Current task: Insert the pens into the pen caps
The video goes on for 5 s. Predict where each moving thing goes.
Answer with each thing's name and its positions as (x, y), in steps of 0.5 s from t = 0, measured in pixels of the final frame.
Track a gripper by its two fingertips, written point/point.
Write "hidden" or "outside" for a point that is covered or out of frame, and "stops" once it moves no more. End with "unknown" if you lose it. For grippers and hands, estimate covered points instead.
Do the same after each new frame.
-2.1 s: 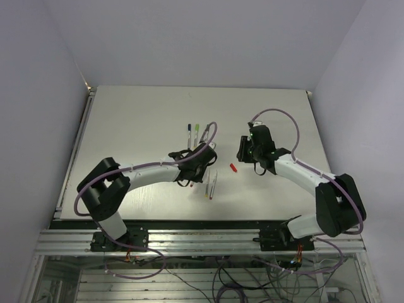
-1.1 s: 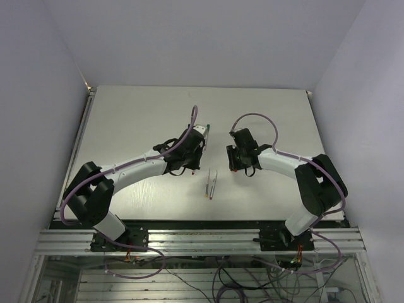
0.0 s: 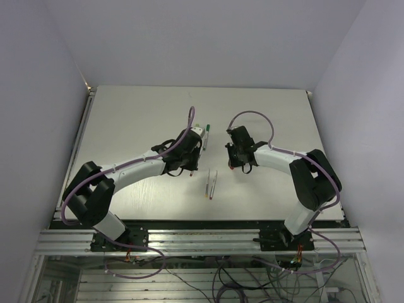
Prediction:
white pen with red end: (196, 162) (207, 152) (226, 141) (232, 135) (233, 134) (234, 134) (233, 135) (232, 137) (232, 138) (231, 138) (230, 134)
red pen cap: (231, 166) (233, 140) (244, 115) (246, 110) (244, 110) (242, 112) (240, 115) (237, 119) (235, 122) (234, 122) (233, 118)
robot's left gripper: (196, 165)/(196, 165) (206, 155)/(206, 155) (228, 145)/(228, 145) (232, 141)/(232, 141) (232, 141)/(232, 141) (233, 141)/(233, 141) (233, 141)/(233, 141) (233, 142)/(233, 142) (233, 142)/(233, 142) (231, 140)/(231, 140) (230, 138)/(230, 138)
robot's right gripper: (230, 164)/(231, 164) (229, 131)/(230, 131) (244, 114)/(246, 115) (248, 109)/(249, 109) (245, 109)/(246, 109) (243, 110)/(244, 110) (241, 112)/(242, 113) (236, 120)/(237, 120) stops

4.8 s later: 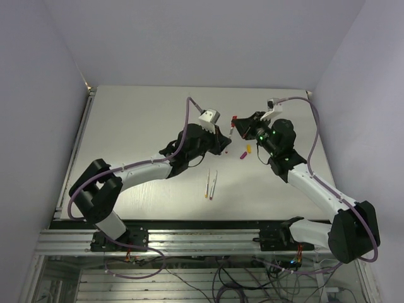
white pen with red end: (230, 137) (229, 131) (228, 137) (223, 134) (216, 134) stops
red pen cap: (234, 121) (232, 114) (232, 122) (228, 121) hidden hidden hidden (218, 126) stops
robot's left gripper: (230, 138)/(230, 138) (230, 135)/(230, 135) (228, 141)/(228, 141) (221, 138)/(221, 138) (217, 137)/(217, 137) (213, 138)/(218, 139) (212, 135)/(220, 136) (204, 141)/(213, 143) (200, 172)/(209, 176) (201, 180)/(209, 184) (200, 182)/(208, 187)
robot's right gripper: (233, 122)/(234, 122) (230, 115)/(235, 115) (248, 100)/(260, 102) (253, 118)/(265, 121) (253, 120)/(265, 124) (252, 123)/(264, 127) (252, 123)/(266, 127) (254, 124)/(271, 132) (257, 131)/(272, 139) stops

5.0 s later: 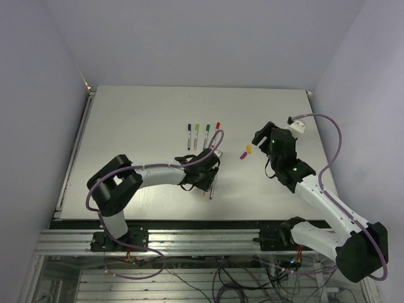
white pen with yellow end: (207, 182) (204, 182) (202, 182) (200, 168) (201, 159) (202, 152) (202, 152) (207, 149) (219, 140) (233, 139) (237, 138)
yellow pen cap: (249, 149) (249, 149) (249, 149) (249, 149) (249, 149) (249, 149) hidden hidden (254, 110) (250, 111) (246, 113)
robot's left gripper: (200, 182)/(208, 187) (196, 183)/(203, 187) (199, 186)/(199, 186) (197, 172)/(197, 172) (200, 154)/(200, 154) (202, 156)/(202, 156) (203, 157)/(203, 157) (203, 157)/(203, 157) (216, 147)/(216, 147) (235, 147)/(235, 147) (237, 145)/(237, 145)
robot's right gripper: (258, 132)/(272, 140) (257, 132)/(271, 140) (255, 134)/(270, 141) (254, 144)/(264, 147) (249, 146)/(257, 148) (245, 146)/(253, 147) (245, 148)/(252, 149) (248, 148)/(250, 148) (251, 123)/(252, 123) (250, 111)/(251, 111) (247, 113)/(248, 113)

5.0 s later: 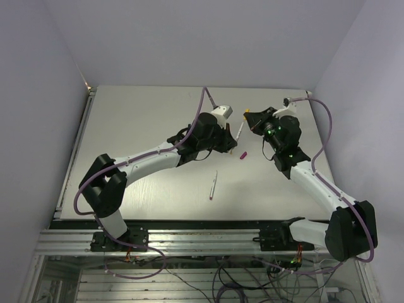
white pen with yellow end: (237, 138) (238, 136) (239, 135) (238, 135) (235, 130) (228, 116) (224, 133) (223, 133) (221, 138) stops
yellow pen cap: (246, 114) (245, 117) (243, 119) (241, 120) (237, 115) (228, 101) (226, 119) (226, 122) (225, 128) hidden hidden
robot's left gripper: (237, 145)/(237, 145) (238, 144)/(238, 144) (238, 141)/(238, 141) (238, 141)/(238, 141) (236, 139)/(236, 139) (230, 123)/(230, 123) (225, 137)/(225, 137) (222, 139)/(223, 139) (219, 142)/(224, 143) (218, 140)/(226, 141) (211, 148)/(223, 152)
robot's right gripper: (247, 114)/(248, 114) (246, 116)/(246, 117) (243, 119)/(244, 119) (240, 122)/(241, 123) (238, 122)/(239, 122) (233, 117)/(242, 118) (262, 102)/(272, 105) (263, 111)/(273, 114) (263, 113)/(272, 117) (262, 114)/(271, 118) (263, 120)/(271, 123)

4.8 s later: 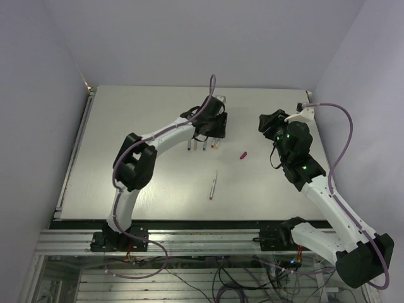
white pen with purple end: (213, 185) (213, 185) (213, 185) (212, 184) (201, 172) (196, 164) (192, 164) (191, 165) (191, 165) (191, 165) (197, 161)
robot's left gripper: (216, 135)/(226, 137) (204, 178)/(216, 185) (207, 184)/(218, 192) (211, 186)/(211, 186) (201, 179)/(201, 179) (195, 164)/(195, 164) (190, 166)/(190, 166) (190, 166)/(190, 166) (190, 167)/(190, 167) (190, 167)/(190, 167) (196, 164)/(196, 164)
robot's right gripper: (262, 115)/(271, 119) (263, 134)/(271, 138) (265, 135)/(273, 139) (264, 136)/(272, 140) (257, 148)/(263, 151) (246, 157)/(252, 159) (239, 148)/(246, 150) (241, 150)/(248, 153) (241, 154)/(247, 156) (245, 154)/(247, 154) (244, 150)/(245, 150)

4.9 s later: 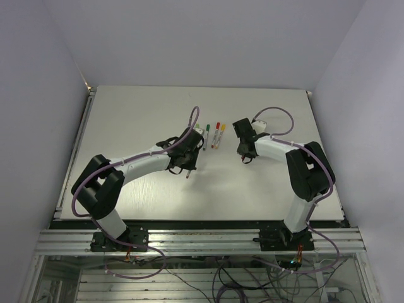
white pen with purple end: (193, 164) (212, 153) (231, 141) (235, 140) stops
purple pen cap: (244, 156) (244, 138) (244, 120) (243, 116) (243, 117) stops
robot's left gripper: (192, 166)/(192, 166) (214, 151)/(214, 151) (233, 143)/(233, 143) (235, 145)/(235, 145) stops
robot's right gripper: (245, 152)/(246, 153) (248, 120)/(249, 121) (246, 111)/(247, 112) (245, 112)/(246, 112) (245, 113)/(246, 113) (245, 113)/(246, 113) (243, 115)/(244, 115) stops

